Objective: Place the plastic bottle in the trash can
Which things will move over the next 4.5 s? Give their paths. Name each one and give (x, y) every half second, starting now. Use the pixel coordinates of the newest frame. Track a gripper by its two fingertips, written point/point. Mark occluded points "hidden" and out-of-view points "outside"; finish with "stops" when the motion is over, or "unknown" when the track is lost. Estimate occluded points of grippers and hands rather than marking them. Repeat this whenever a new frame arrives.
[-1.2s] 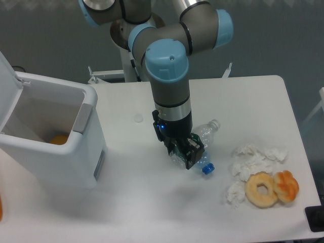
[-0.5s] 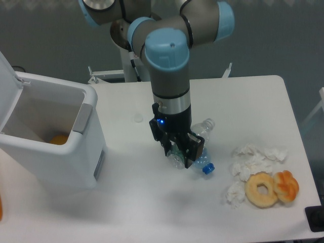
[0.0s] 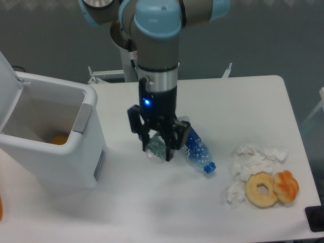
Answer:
clear bottle with green label: (166, 141) (146, 134) (125, 127) (100, 116) (68, 99) (39, 101) (27, 112) (27, 122) (39, 131) (49, 137)
gripper: (170, 159)/(149, 151) (157, 150)/(131, 144) (139, 150)/(110, 141) (112, 129)/(82, 116) (73, 111)/(44, 97) (41, 113)/(14, 97) (28, 127)/(4, 109) (24, 132)/outside (32, 132)/outside (100, 142)/(65, 123)

